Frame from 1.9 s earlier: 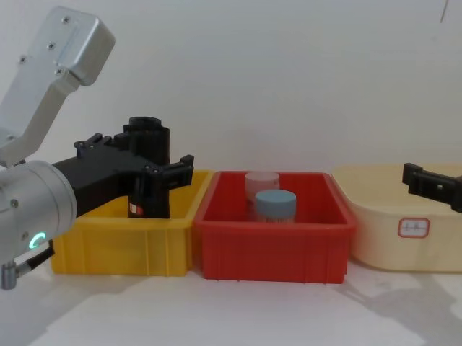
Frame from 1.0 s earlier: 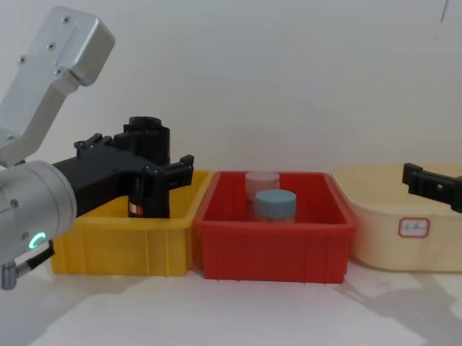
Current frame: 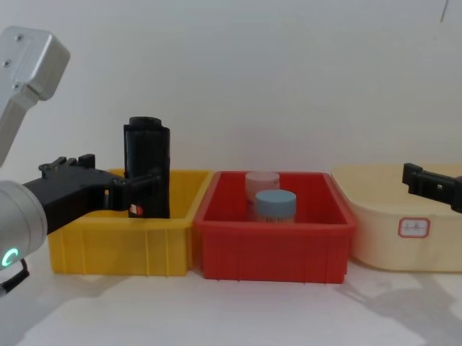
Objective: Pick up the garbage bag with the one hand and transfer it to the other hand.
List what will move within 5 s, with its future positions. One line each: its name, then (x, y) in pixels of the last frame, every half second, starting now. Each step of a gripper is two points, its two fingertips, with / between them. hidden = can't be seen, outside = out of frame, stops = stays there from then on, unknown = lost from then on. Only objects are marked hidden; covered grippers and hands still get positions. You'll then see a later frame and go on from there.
black garbage bag roll: (148, 197) (148, 197) (148, 197) (148, 197) (152, 167) (183, 97) (243, 74) (299, 92) (336, 110) (348, 118) (350, 119)
robot's left gripper: (98, 160)/(160, 176) (113, 163)/(172, 174) (131, 153)/(187, 160) (145, 139)/(180, 143) (150, 108)/(181, 111) (180, 32)/(212, 35) (244, 6)/(275, 5) (314, 35)/(345, 32) (344, 51)/(376, 49) (353, 56)/(385, 54) (355, 58)/(387, 55)
robot's right gripper: (406, 168)/outside (406, 168)/outside (406, 168)/outside (406, 168)/outside (406, 168)/outside (406, 168)/outside (406, 168)/outside (406, 168)/outside (406, 168)/outside (384, 155)/(447, 143) (337, 137)/(393, 123)

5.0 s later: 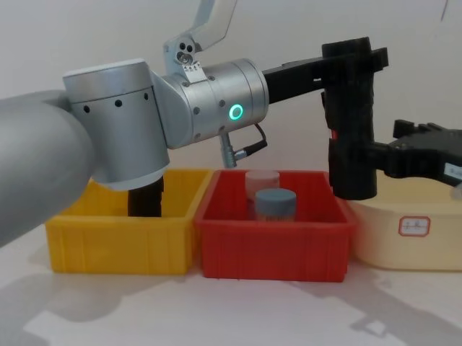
black garbage bag roll: (350, 119) (352, 120) (352, 120) (345, 121) (346, 123) (354, 126) (362, 128) (403, 152) (451, 180) hidden hidden
robot's left gripper: (355, 58)/(387, 55) (356, 58)/(388, 55) (356, 58)/(388, 56) (356, 58)/(388, 56) (356, 58)/(389, 56) (345, 59)/(401, 55) (344, 59)/(401, 55) (344, 59)/(401, 55) (344, 59)/(401, 55) (330, 58)/(387, 53) (272, 56)/(328, 50)
robot's right gripper: (337, 137)/(393, 123) (331, 140)/(382, 127) (318, 128)/(367, 117) (303, 113)/(338, 108) (305, 132)/(329, 130) (310, 144)/(334, 143) (321, 135)/(346, 134) (379, 109)/(405, 112) (446, 114)/outside (456, 113)/outside (458, 86)/outside

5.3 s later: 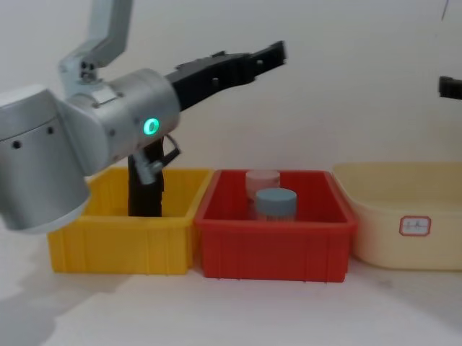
robot's left gripper: (228, 55)/(284, 49) (149, 58)/(205, 53) (114, 62)/(171, 58) (103, 63)/(160, 60) (100, 63)/(158, 60) stops
robot's right gripper: (440, 79)/outside (380, 97)/(435, 89) (307, 121)/(357, 115) (235, 155)/(282, 151) (215, 174)/(261, 170) (225, 164)/(271, 159) (230, 176)/(274, 164) (243, 178)/(287, 165) (249, 178)/(292, 166) (251, 179)/(293, 168) (252, 189)/(295, 177)

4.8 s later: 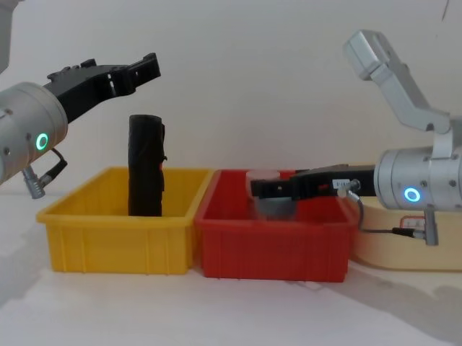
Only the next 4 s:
blue-lidded toothpick jar: (275, 224) (275, 224) (276, 220) (276, 216) (295, 161) (352, 113) (403, 141) (425, 187) (434, 214)
robot's right gripper: (252, 184)/(294, 173) (249, 195)/(292, 183) (250, 201)/(284, 191) (255, 197)/(283, 190) (274, 136)/(303, 130) (335, 76)/(366, 71) (389, 95)/(422, 90) (388, 104)/(438, 97) unknown

